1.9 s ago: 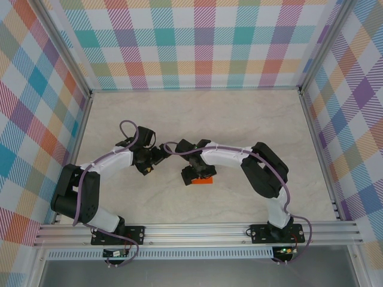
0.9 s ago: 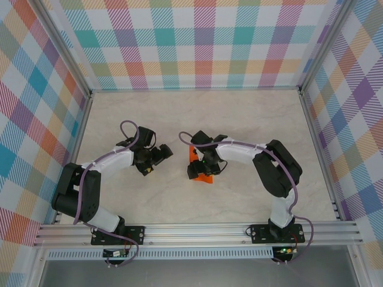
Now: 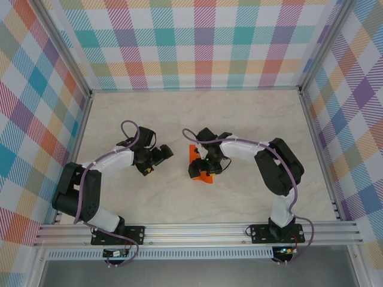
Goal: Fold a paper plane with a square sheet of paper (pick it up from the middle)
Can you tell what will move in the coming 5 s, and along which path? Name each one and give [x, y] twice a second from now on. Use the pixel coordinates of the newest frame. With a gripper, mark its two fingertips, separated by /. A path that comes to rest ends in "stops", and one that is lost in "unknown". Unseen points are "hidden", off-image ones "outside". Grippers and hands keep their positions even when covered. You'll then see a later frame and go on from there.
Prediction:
robot's left gripper: [153, 168]/[169, 157] [154, 168]/[170, 157] [155, 169]/[171, 157] [155, 169]/[171, 157] [155, 169]/[171, 157] [156, 169]/[171, 157] [157, 169]/[172, 157] [176, 166]/[181, 162] [192, 173]/[192, 173] stops
robot's right gripper: [193, 177]/[207, 175] [193, 177]/[207, 176] [194, 177]/[207, 175] [191, 183]/[209, 176] [194, 182]/[209, 176] [195, 180]/[209, 176] [195, 180]/[209, 177] [197, 178]/[208, 177] [197, 175]/[207, 176] [196, 171]/[206, 173] [202, 170]/[208, 170]

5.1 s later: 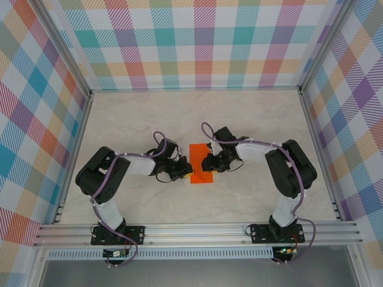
robot's left gripper: [193, 173]/[193, 173] [199, 172]/[200, 172] [201, 169]/[202, 168] [202, 167]/[203, 167] [202, 167]/[203, 167] [203, 165]/[203, 164] [206, 162]/[206, 162] [205, 163]/[205, 163] stops
robot's right gripper: [203, 170]/[208, 171] [203, 171]/[208, 171] [206, 168]/[210, 169] [209, 164]/[218, 166] [208, 167]/[210, 167] [208, 165]/[208, 165] [208, 165]/[212, 165] [206, 165]/[210, 166] [205, 165]/[208, 166] [204, 168]/[207, 168] [204, 170]/[208, 170]

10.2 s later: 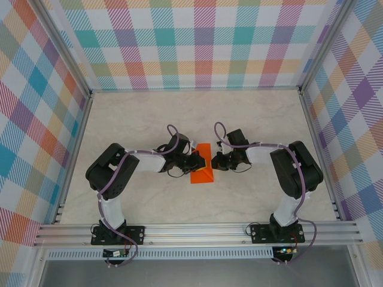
robot's right gripper: [211, 167]/[212, 167] [212, 166]/[212, 166] [211, 166]/[211, 166] [211, 167]/[211, 167] [211, 167]/[211, 167] [211, 166]/[212, 166] [212, 166]/[212, 166] [213, 162]/[216, 163] [208, 171]/[209, 171] [209, 177]/[209, 177] [210, 177]/[210, 177]

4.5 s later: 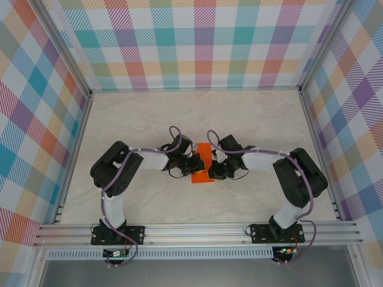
robot's right gripper: [209, 177]/[209, 177] [210, 176]/[210, 176] [210, 172]/[214, 173] [210, 171]/[214, 172] [209, 173]/[213, 174] [210, 173]/[212, 173] [211, 173]/[212, 173] [211, 173]/[212, 173] [213, 168]/[216, 169] [206, 174]/[206, 174] [208, 175]/[208, 175]

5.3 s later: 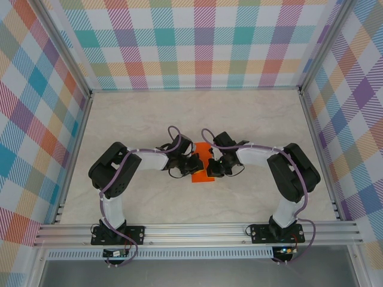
robot's left gripper: [203, 170]/[203, 170] [203, 170]/[203, 170] [203, 170]/[203, 170] [203, 169]/[203, 169] [203, 169]/[203, 169] [206, 170]/[207, 170] [207, 174]/[207, 174] [207, 174]/[207, 174] [208, 172]/[208, 172] [206, 170]/[206, 170] [198, 161]/[200, 161]

